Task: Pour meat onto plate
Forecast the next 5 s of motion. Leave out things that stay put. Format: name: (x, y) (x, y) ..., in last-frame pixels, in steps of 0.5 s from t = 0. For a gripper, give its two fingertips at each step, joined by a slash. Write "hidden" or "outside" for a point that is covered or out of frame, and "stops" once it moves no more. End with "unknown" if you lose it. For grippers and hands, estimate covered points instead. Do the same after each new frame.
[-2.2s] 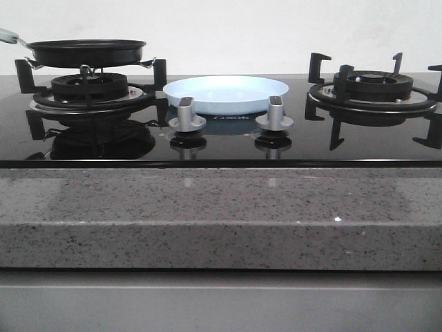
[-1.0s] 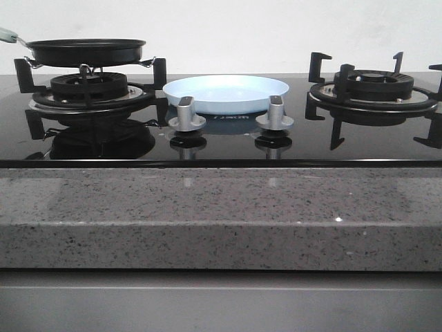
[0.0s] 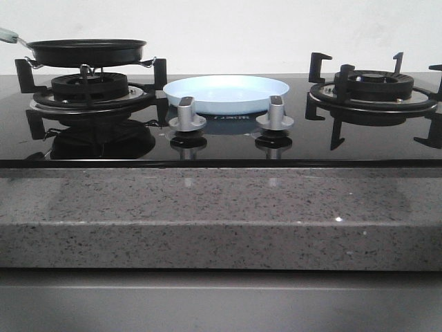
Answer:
light blue plate: (226, 94) (226, 94) (226, 94) (226, 94) (226, 94) (230, 99) (232, 64) (229, 52) (222, 75) (227, 88) (231, 99)
robot's right gripper: outside outside (361, 25)/(398, 26) (290, 48)/(316, 53) (266, 78)/(288, 83) (273, 89)/(280, 90) (278, 65)/(279, 65) outside (288, 52)/(289, 53) (291, 72)/(293, 73) (290, 76)/(292, 76)

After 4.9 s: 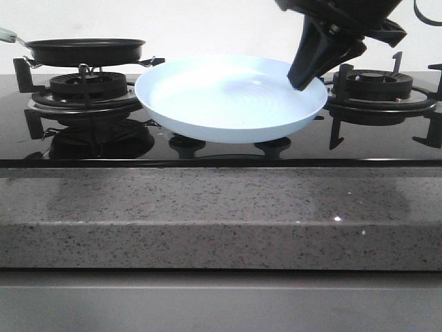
black frying pan: (84, 53) (84, 53) (84, 53) (84, 53) (85, 52) (88, 42) (104, 13) (169, 17) (206, 17) (198, 12) (190, 7)
brown meat pieces: hidden hidden hidden hidden hidden hidden (111, 11) (172, 25) (212, 43) (216, 69) (220, 94)

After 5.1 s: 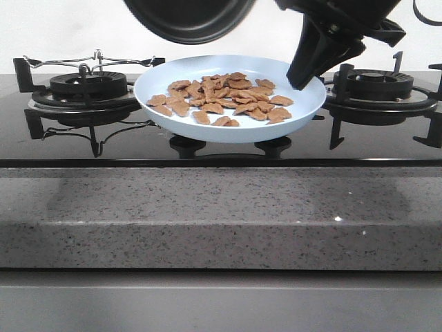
light blue plate: (230, 98) (230, 99) (230, 99) (230, 99) (231, 99) (230, 100) (234, 77) (237, 62) (232, 87) (231, 98) (231, 98)
black frying pan: (188, 6) (141, 24) (94, 42) (87, 50) stops
brown meat pieces: (221, 99) (221, 99) (221, 99) (221, 99) (221, 99) (220, 99) (226, 77) (231, 63) (227, 88) (228, 98) (228, 98)
robot's right gripper: (290, 76)/(292, 76) (290, 76)/(292, 76) (290, 76)/(292, 76) (290, 76)/(292, 76) (290, 76)/(292, 76) (289, 75)/(291, 76) (292, 53)/(294, 54) (283, 50)/(285, 51) (277, 76)/(280, 77) (276, 28)/(299, 36) outside

